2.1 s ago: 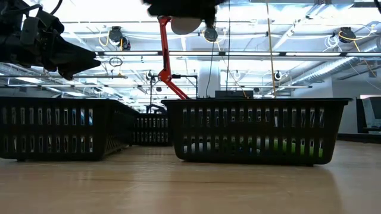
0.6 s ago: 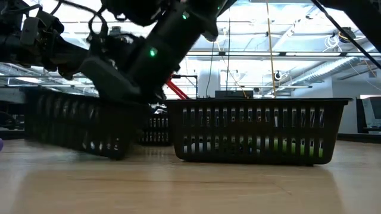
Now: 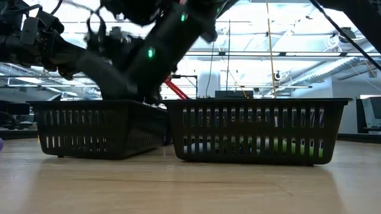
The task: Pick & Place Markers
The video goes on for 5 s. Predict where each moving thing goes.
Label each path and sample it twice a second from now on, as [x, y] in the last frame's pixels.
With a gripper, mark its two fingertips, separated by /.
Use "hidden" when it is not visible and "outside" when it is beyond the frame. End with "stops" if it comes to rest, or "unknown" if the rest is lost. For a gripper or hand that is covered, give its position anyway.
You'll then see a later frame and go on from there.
blue marker with pale cap: hidden [189, 28] [200, 56] [213, 91] [226, 127] stops
robot's left gripper: [100, 63]/[95, 55] [100, 63]/[95, 55] [100, 63]/[95, 55] [100, 63]/[95, 55] [100, 62]/[95, 55] [100, 63]/[95, 55] [100, 62]/[95, 55] [100, 63]/[95, 55] [100, 63]/[95, 55] [101, 51]/[96, 42] [101, 50]/[97, 38]
robot's right gripper: [114, 135]/[115, 135] [153, 66]/[153, 66] [244, 107]/[244, 106] [255, 76]/[252, 79] outside [272, 16]/[268, 21] [284, 46]/[281, 50] [287, 53]/[284, 55] [296, 57]/[292, 59] stops

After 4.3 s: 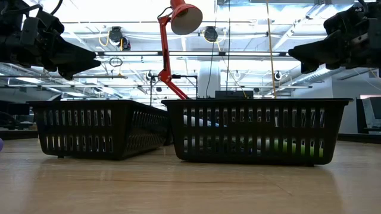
yellow marker: [54, 140] [54, 140] [54, 140] [53, 140] [53, 140] [52, 140] [52, 140] hidden hidden [138, 75] hidden
robot's left gripper: [100, 63]/[95, 55] [100, 45]/[95, 33] [101, 57]/[101, 45] [79, 95]/[90, 92] [56, 123]/[68, 128] [56, 134]/[68, 137] [54, 137]/[65, 139] [62, 138]/[63, 138] [77, 122]/[78, 122] [124, 85]/[125, 84] [152, 81]/[154, 80]

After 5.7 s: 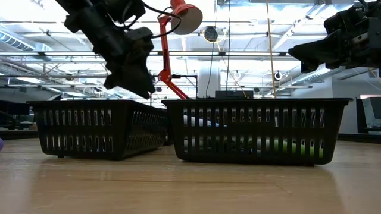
robot's left gripper: [149, 96]/[153, 90] [107, 97]/[113, 96] [84, 108]/[95, 109] [92, 118]/[106, 118] [80, 132]/[93, 132] [92, 130]/[103, 129] [90, 127]/[102, 127] [97, 125]/[109, 125] [99, 135]/[111, 135] [98, 136]/[108, 136] [102, 137]/[103, 137]

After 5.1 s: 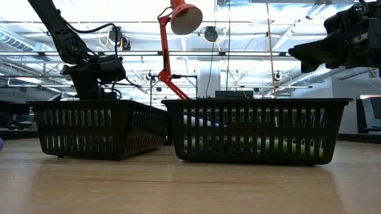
green marker: hidden [111, 97] [136, 85] [155, 92] [162, 101] hidden hidden hidden hidden hidden hidden
robot's left gripper: [102, 137]/[103, 137] [129, 101]/[129, 101] [166, 53]/[166, 53] [179, 77]/[179, 77] [180, 77]/[183, 72] [156, 80]/[163, 75] [104, 116]/[117, 116] [101, 131]/[114, 132] [104, 139]/[112, 139] [109, 139]/[110, 139] [125, 113]/[126, 113]

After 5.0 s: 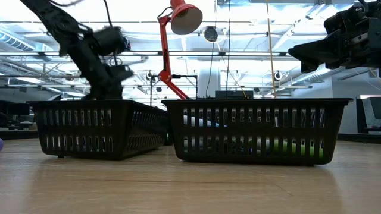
yellow marker: hidden [138, 90] [148, 78] [154, 75] hidden hidden hidden hidden hidden hidden hidden
robot's left gripper: [125, 113]/[126, 113] [146, 85]/[147, 84] [150, 74]/[150, 73] [156, 94]/[159, 89] [152, 75]/[153, 66] outside outside outside outside outside outside

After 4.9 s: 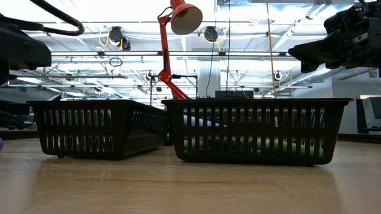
purple marker: [1, 144] [3, 146] [6, 140] [37, 109] [69, 77] [86, 123] [91, 144] stops
robot's left gripper: outside outside outside outside [62, 76]/[70, 72] [106, 83]/[115, 79] [64, 65]/[74, 59] outside outside outside outside

